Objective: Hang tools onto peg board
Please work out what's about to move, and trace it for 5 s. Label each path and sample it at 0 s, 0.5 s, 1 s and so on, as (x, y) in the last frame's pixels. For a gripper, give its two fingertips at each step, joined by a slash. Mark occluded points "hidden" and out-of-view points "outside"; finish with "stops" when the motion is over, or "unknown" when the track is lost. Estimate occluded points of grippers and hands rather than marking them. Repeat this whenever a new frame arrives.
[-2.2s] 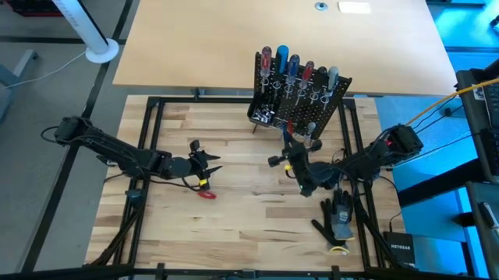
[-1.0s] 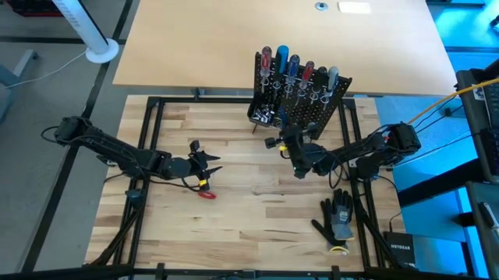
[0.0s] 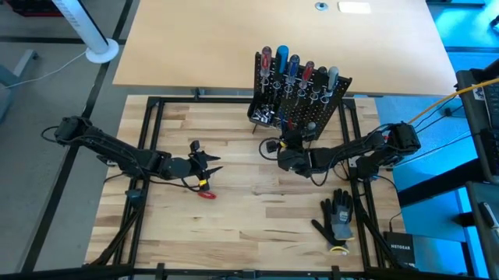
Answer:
red-handled scissors: (204, 194) (204, 194) (204, 194) (204, 194) (204, 194) (205, 195) (210, 199) (215, 203) (218, 205) stops
robot's left gripper: (221, 159)/(222, 166) (221, 159)/(222, 166) (221, 159)/(222, 167) (215, 176)/(215, 184) (201, 185)/(199, 196) (205, 188)/(203, 195) (206, 192)/(205, 196) (213, 200)/(211, 204) (216, 202)/(215, 206) stops
robot's right gripper: (282, 124)/(283, 124) (277, 125)/(281, 124) (274, 132)/(282, 129) (265, 176)/(269, 168) (265, 191)/(268, 183) (265, 190)/(268, 182) (265, 190)/(268, 182) (256, 204)/(258, 194) (234, 215)/(233, 207) (230, 214)/(228, 207) (227, 211)/(225, 205)

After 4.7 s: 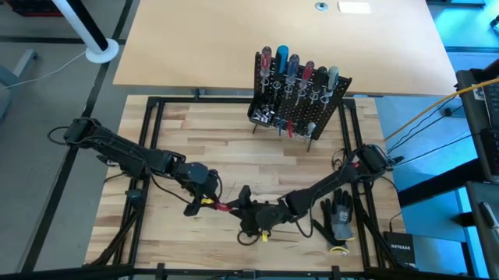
red-handled scissors: (221, 206) (222, 205) (229, 200) (243, 188) (272, 165) (281, 152) (283, 135) (287, 131) (288, 127) (290, 123) (290, 120)
robot's left gripper: (218, 203)/(216, 207) (221, 202)/(220, 206) (222, 203)/(220, 207) (221, 184)/(218, 194) (214, 171)/(213, 181) stops
robot's right gripper: (229, 211)/(227, 204) (226, 211)/(224, 204) (225, 205)/(225, 202) (236, 192)/(237, 189) (272, 163)/(275, 161) (279, 150)/(282, 149) (282, 134)/(285, 134) (285, 131)/(288, 130) (290, 123)/(293, 123) (288, 123)/(291, 122) (290, 117)/(293, 117)

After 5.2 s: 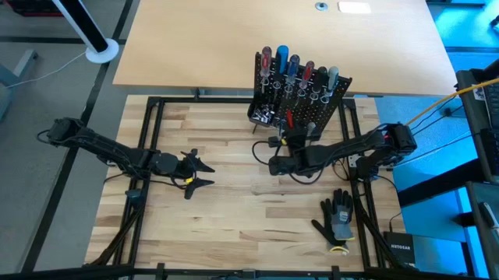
robot's right gripper: (288, 118)/(292, 118) (287, 116)/(291, 116) (289, 113)/(292, 112) (286, 115)/(290, 114) (285, 118)/(288, 118) (287, 120)/(290, 120) (284, 123)/(290, 122) (278, 124)/(287, 121) (270, 141)/(278, 136) (293, 164)/(300, 158) (298, 149)/(299, 149)

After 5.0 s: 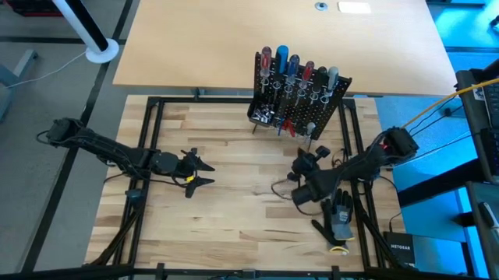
robot's right gripper: (298, 149)/(299, 149) (301, 143)/(301, 143) (294, 145)/(294, 145) (289, 149)/(290, 148) (280, 148)/(285, 141) (283, 133)/(287, 128) (282, 130)/(286, 125) (282, 127)/(284, 125) (280, 126)/(282, 124) (278, 129)/(280, 127) (277, 130)/(279, 128)

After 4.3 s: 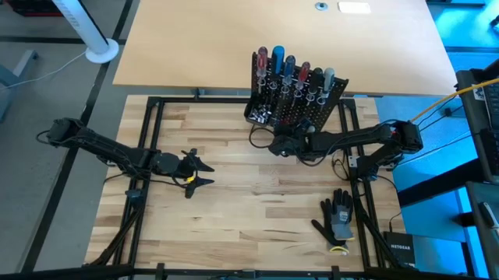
red-handled scissors: (285, 124) (282, 124) (278, 124) (277, 125) (276, 125) (273, 124) (272, 125) (270, 136) (265, 157) (255, 167) (241, 176)
black pegboard with tools: (294, 98) (292, 100) (291, 103) (290, 103) (289, 104) (286, 105) stops
robot's left gripper: (214, 171)/(214, 181) (214, 171)/(214, 181) (214, 171)/(214, 181) (214, 172)/(214, 181) (214, 172)/(214, 181) (214, 172)/(214, 181) (214, 172)/(214, 181) (214, 172)/(214, 181) (216, 170)/(215, 180) (227, 173)/(225, 184) (242, 188)/(239, 199)
robot's right gripper: (279, 127)/(281, 125) (277, 132)/(279, 131) (274, 128)/(277, 126) (274, 124)/(277, 123) (273, 124)/(275, 122) (272, 125)/(275, 123) (271, 125)/(274, 123) (268, 137)/(271, 135) (267, 164)/(270, 162) (259, 171)/(261, 169) (244, 183)/(245, 180)

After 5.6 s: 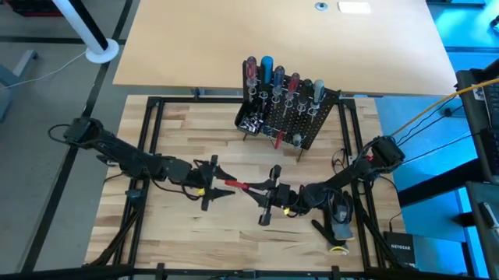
red-handled scissors: (237, 185) (232, 186) (231, 185) (228, 185) (228, 184) (228, 185) (228, 185) (229, 184) (254, 169) (270, 155) (270, 139)
robot's left gripper: (237, 181)/(235, 193) (243, 190)/(240, 201) (241, 196)/(241, 197) (231, 192)/(231, 192) (231, 192)/(231, 192) (231, 191)/(231, 192) (231, 191)/(231, 192) (231, 191)/(231, 192) (224, 182)/(223, 189) (218, 178)/(218, 185) (219, 179)/(218, 186)
robot's right gripper: (243, 188)/(244, 184) (239, 189)/(239, 186) (238, 190)/(239, 187) (239, 192)/(241, 184) (236, 193)/(239, 182) (233, 193)/(234, 184) (228, 190)/(229, 184) (228, 188)/(228, 184) (251, 170)/(254, 167) (268, 155)/(271, 153) (268, 139)/(271, 138)

